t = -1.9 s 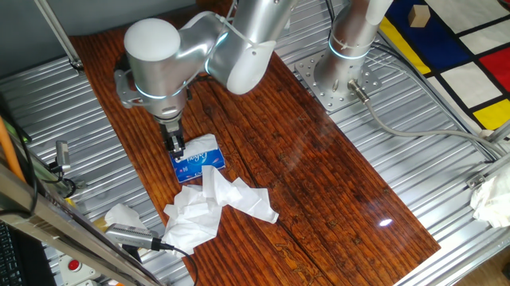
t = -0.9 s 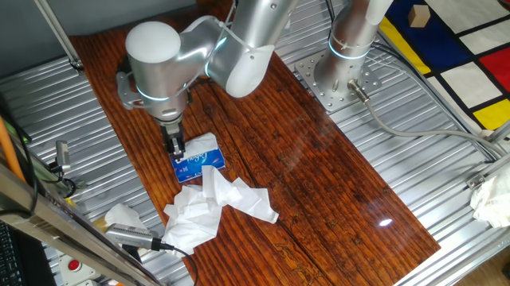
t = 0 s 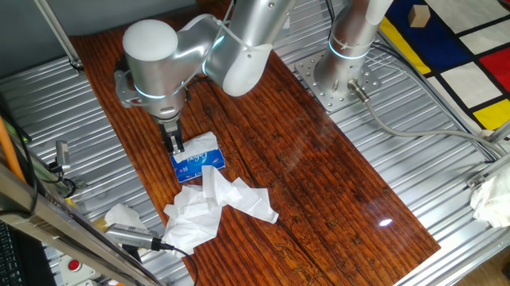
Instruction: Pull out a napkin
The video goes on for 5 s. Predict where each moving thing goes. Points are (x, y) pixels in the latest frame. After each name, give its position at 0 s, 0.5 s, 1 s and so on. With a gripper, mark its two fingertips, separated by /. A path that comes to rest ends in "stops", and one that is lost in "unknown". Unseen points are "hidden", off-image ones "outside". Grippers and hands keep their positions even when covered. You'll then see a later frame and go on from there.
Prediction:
gripper: (174, 151)/(174, 151) (173, 150)/(170, 143) (174, 154)/(168, 140) (174, 157)/(168, 141) (176, 160)/(172, 149) stops

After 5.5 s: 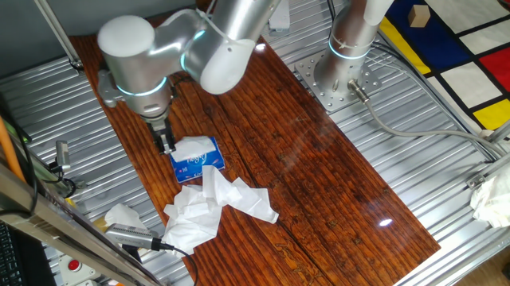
white paper napkin: (191, 147) (185, 149) (182, 149) (173, 149) (169, 152) (168, 156) (168, 159) (171, 162) (177, 165) (183, 170) (189, 177)
gripper: (167, 151)/(167, 151) (161, 150)/(161, 150) (163, 142)/(163, 142) (158, 138)/(158, 138) (156, 142)/(156, 142) (156, 145)/(156, 145) (156, 150)/(156, 150) (159, 151)/(159, 151) (164, 159)/(164, 159) (172, 168)/(172, 168) (177, 174)/(177, 174)

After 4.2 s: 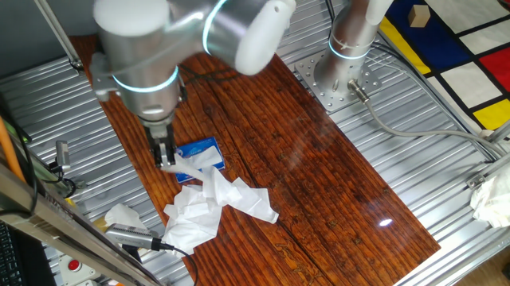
white paper napkin: (180, 166) (186, 173) (191, 180) (196, 183) (202, 182) (202, 183) (200, 184) (198, 188) stops
gripper: (166, 161)/(166, 161) (173, 170)/(173, 170) (178, 175)/(178, 175) (184, 177)/(184, 177) (183, 174)/(183, 174) (183, 175)/(183, 175) (182, 177)/(182, 177) (182, 180)/(182, 180) stops

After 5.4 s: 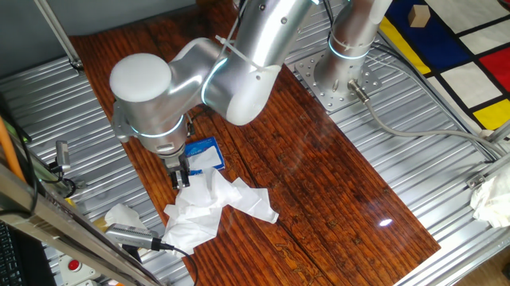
gripper: (183, 181)/(183, 181) (183, 181)/(183, 180) (184, 186)/(181, 172) (184, 188)/(176, 159) (181, 173)/(172, 149) (178, 169)/(171, 145) (179, 165)/(173, 146) (179, 162)/(175, 146) (180, 156)/(178, 148) (179, 152)/(178, 150) (179, 151)/(179, 150)

